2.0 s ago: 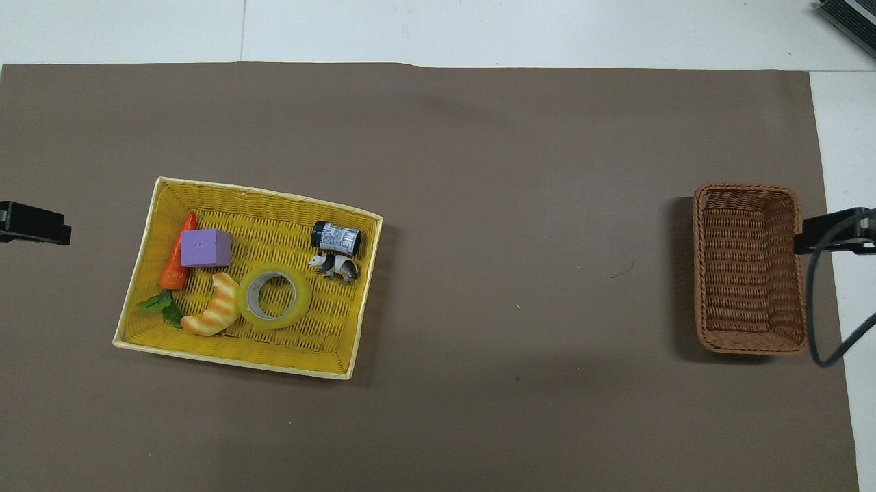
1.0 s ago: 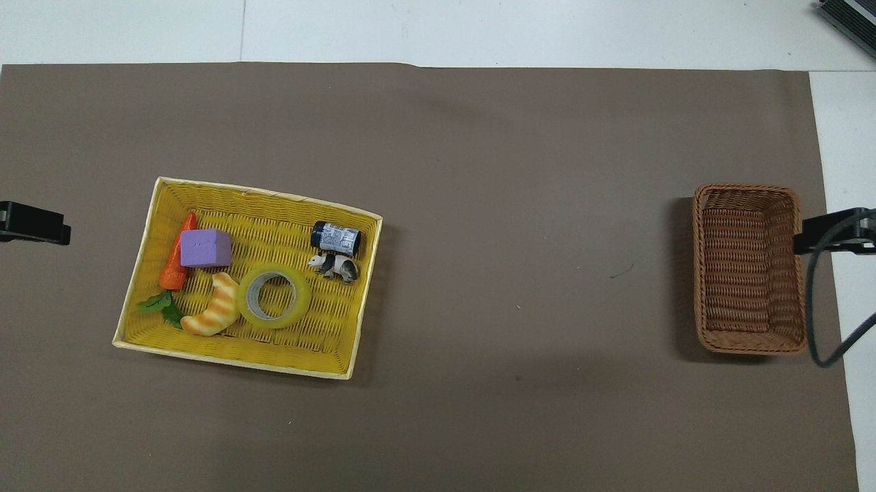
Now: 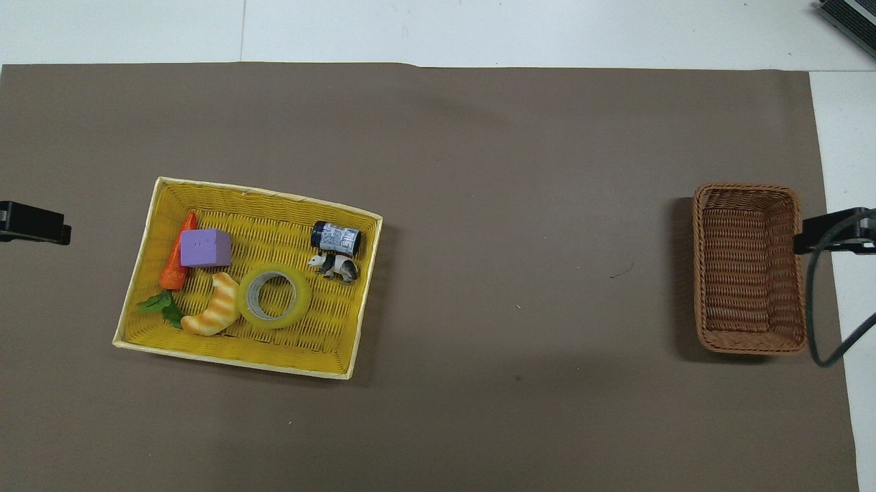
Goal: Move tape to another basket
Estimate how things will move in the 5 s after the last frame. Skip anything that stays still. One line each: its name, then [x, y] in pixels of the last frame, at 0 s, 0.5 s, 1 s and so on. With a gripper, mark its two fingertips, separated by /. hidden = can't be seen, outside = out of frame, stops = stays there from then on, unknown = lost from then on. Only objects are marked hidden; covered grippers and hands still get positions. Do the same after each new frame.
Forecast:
left gripper: [70, 235]/[63, 232] [70, 235]/[63, 232] [70, 235]/[63, 232] [70, 235]/[63, 232] [70, 235]/[63, 232] [71, 235]/[64, 232] [74, 235]/[67, 232] [100, 226]/[93, 225] [150, 210]/[141, 212] [242, 261]/[220, 262] [263, 273]/[239, 275]

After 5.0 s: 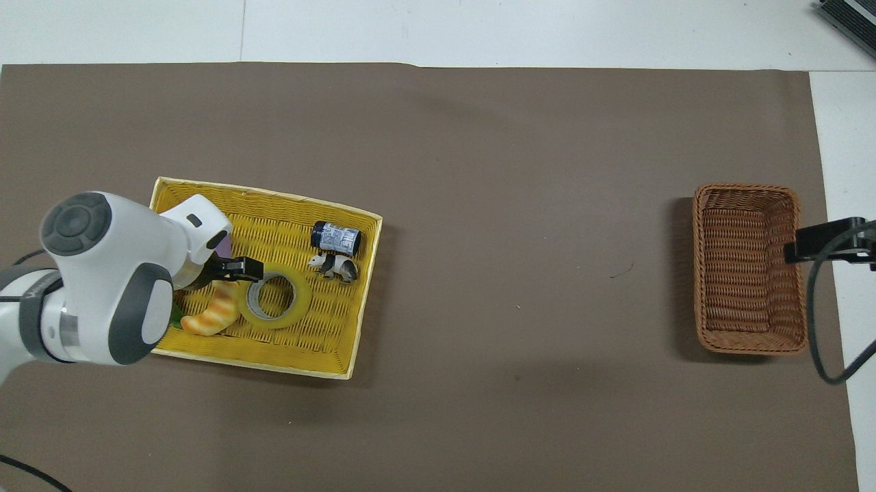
yellow tape roll: [275, 297] [278, 296] [267, 258] [308, 238] [396, 266] [478, 278] [520, 274] [534, 265] [538, 258] [616, 237] [712, 230]
left gripper: [263, 272]/[238, 275] [276, 287]/[255, 290] [256, 247]/[243, 254] [296, 229]/[282, 238] [386, 257]/[372, 266] [472, 275]/[457, 281] [511, 274]/[496, 279] [525, 267]/[507, 274] [522, 251]/[501, 263] [404, 205]/[392, 219] [270, 184]/[264, 195]
right gripper: [784, 253]/[793, 250] [786, 253]/[793, 250] [785, 253]/[792, 250] [752, 250]/[762, 250] [622, 233]/[632, 237] [540, 238]/[559, 243] [525, 249]/[549, 254] [533, 248]/[553, 255] [533, 247]/[551, 253] [617, 227]/[633, 237] [717, 222]/[729, 232]

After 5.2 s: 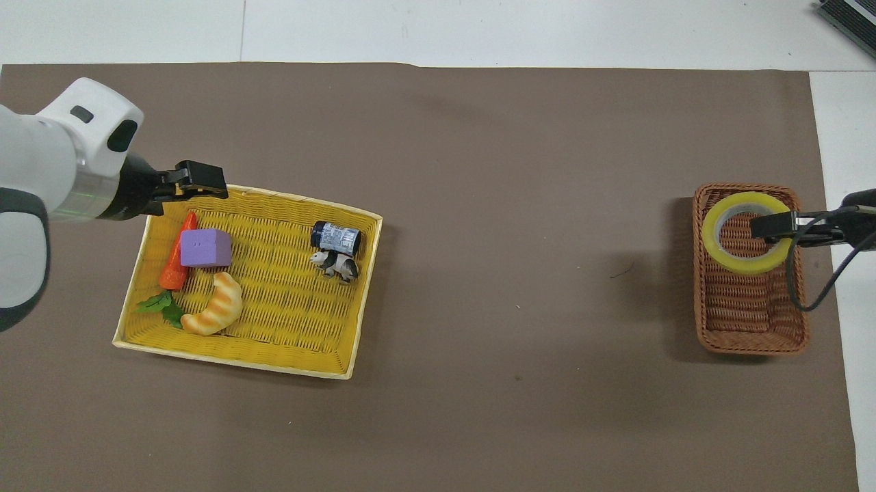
yellow tape roll: [746, 232] [745, 244] [749, 263] stops
left gripper: [224, 184]/[219, 193] [149, 211]/[142, 212] [109, 229]/[102, 227] [110, 233]/[103, 231] [115, 232]/[108, 229] [105, 230]/[98, 227] [90, 227]/[83, 224] stops
right gripper: [751, 225]/[762, 235] [748, 238]/[759, 246] [752, 257]/[761, 261] [743, 257]/[755, 263] [737, 239]/[761, 253] [731, 221]/[755, 231] [699, 210]/[716, 215] [736, 229]/[748, 230] [790, 254]/[798, 252] [789, 260]/[797, 259] [791, 264]/[800, 261]

